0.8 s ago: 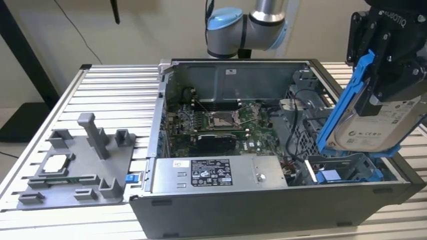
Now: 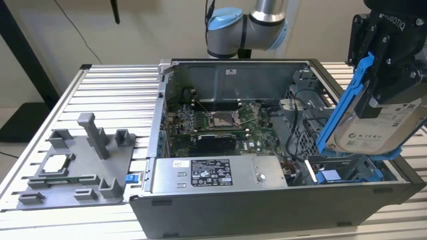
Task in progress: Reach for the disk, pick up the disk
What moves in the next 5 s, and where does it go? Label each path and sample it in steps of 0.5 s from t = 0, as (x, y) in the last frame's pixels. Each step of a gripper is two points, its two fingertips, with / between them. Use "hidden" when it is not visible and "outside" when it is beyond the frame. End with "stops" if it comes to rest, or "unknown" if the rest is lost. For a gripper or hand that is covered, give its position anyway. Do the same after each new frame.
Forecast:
hard disk in blue caddy: (381, 111) (379, 114) (377, 116) (375, 118) (372, 120) (369, 122) (368, 125) (367, 129) (366, 132) (365, 135) (364, 137)
gripper: (361, 111)/(361, 111) (359, 114)/(359, 114) (357, 117)/(357, 117) (356, 117)/(356, 117) (352, 117)/(352, 117) (349, 119)/(349, 119) (352, 121)/(352, 121) (350, 124)/(350, 124) (350, 127)/(350, 127) (350, 131)/(350, 131) (349, 133)/(349, 133)

